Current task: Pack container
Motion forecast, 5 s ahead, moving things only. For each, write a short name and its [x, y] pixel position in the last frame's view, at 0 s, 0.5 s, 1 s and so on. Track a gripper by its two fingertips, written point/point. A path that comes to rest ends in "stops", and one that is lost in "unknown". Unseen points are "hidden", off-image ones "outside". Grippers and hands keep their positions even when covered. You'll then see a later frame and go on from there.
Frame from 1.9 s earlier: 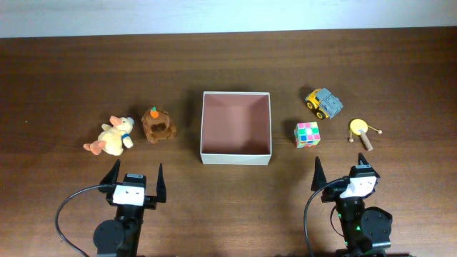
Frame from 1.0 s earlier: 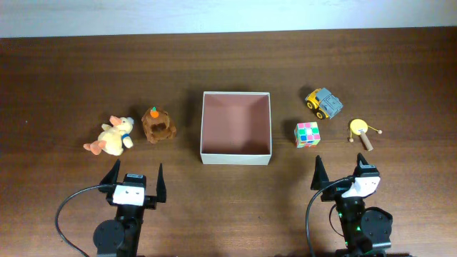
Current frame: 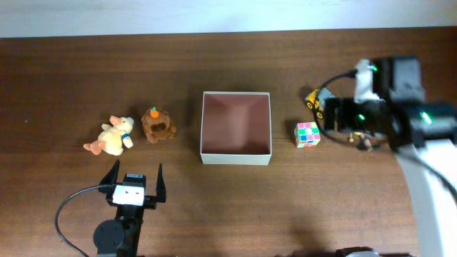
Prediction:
multicolored puzzle cube: [307, 135] [307, 135] [307, 135] [307, 135] [307, 135] [307, 135] [308, 135] [311, 137] [316, 122] hidden [252, 105]
robot's right gripper: [323, 113]/[364, 112] [305, 117]/[339, 118] [299, 129]/[331, 129] [296, 139]/[326, 139] [294, 135]/[322, 133] [295, 133]/[319, 131] [295, 138]/[315, 135] [300, 137]/[316, 135] [302, 121]/[319, 119] [246, 102]/[262, 96] [237, 102]/[254, 98]

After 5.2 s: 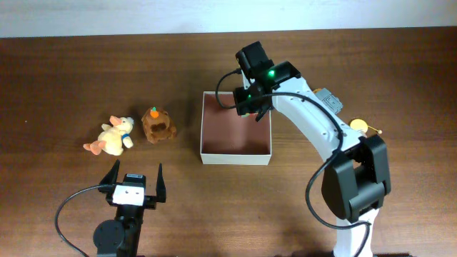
multicolored puzzle cube: [252, 105] [254, 109] [255, 114] stops
robot's right gripper: [239, 107]/[256, 104] [241, 109]/[259, 108] [241, 109]/[259, 108] [223, 111]/[232, 109] [224, 118]/[233, 116] [229, 116]/[238, 113] [231, 115]/[240, 112] [233, 111]/[242, 107] [234, 111]/[242, 107] [211, 126]/[219, 121] [211, 133]/[219, 128]

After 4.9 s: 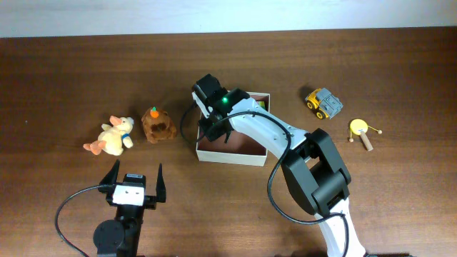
robot's right gripper: [210, 131]/[217, 126] [224, 145]/[232, 141] [230, 150]/[239, 145] [250, 145]/[258, 139] [249, 145]/[258, 138] [229, 105]/[242, 97] [297, 83]/[326, 72] [318, 87]/[348, 75] [312, 103]/[340, 91] [310, 107]/[337, 95] [315, 112]/[338, 103]

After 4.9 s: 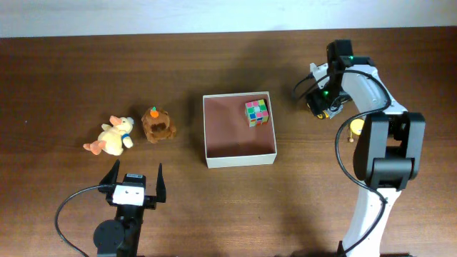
yellow and gray toy truck: [324, 104] [323, 104] [317, 99] [316, 96] [316, 92] [316, 91] [317, 97] [321, 86] [293, 84] [257, 87] [233, 99]
robot's right gripper: [314, 110]/[337, 100] [311, 111]/[333, 105] [296, 108]/[319, 108] [303, 102]/[326, 102] [303, 94]/[326, 93] [305, 90]/[324, 87] [307, 95]/[323, 93] [311, 84]/[327, 82] [302, 75]/[319, 73] [243, 89]/[259, 82] [218, 101]/[232, 94]

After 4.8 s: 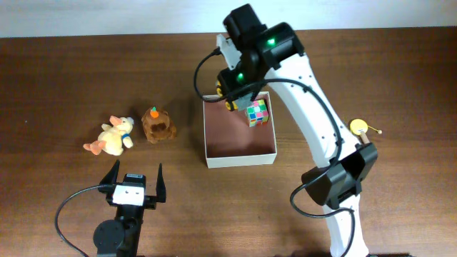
yellow and gray toy truck: [235, 94] [230, 106] [226, 115] [221, 116] [222, 116] [223, 117] [223, 118] [222, 121] [221, 123] stops
robot's right gripper: [223, 94]/[238, 86] [215, 111]/[230, 105] [215, 112]/[230, 109] [209, 114]/[224, 111] [212, 113]/[228, 111] [212, 113]/[228, 111] [208, 115]/[230, 112] [211, 118]/[233, 114] [219, 108]/[231, 106] [230, 119]/[239, 117] [234, 128]/[243, 126]

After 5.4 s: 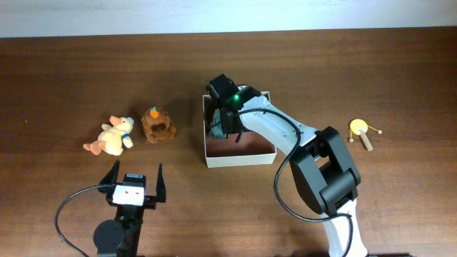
robot's right gripper: [236, 124]/[245, 123] [230, 119]/[239, 118] [228, 118]/[238, 116] [230, 108]/[248, 104] [247, 89]/[277, 84] [345, 81]/[380, 86] [359, 119]/[390, 128] [351, 133]/[382, 141] [354, 137]/[387, 140] [361, 140]/[390, 141] [352, 138]/[371, 139]

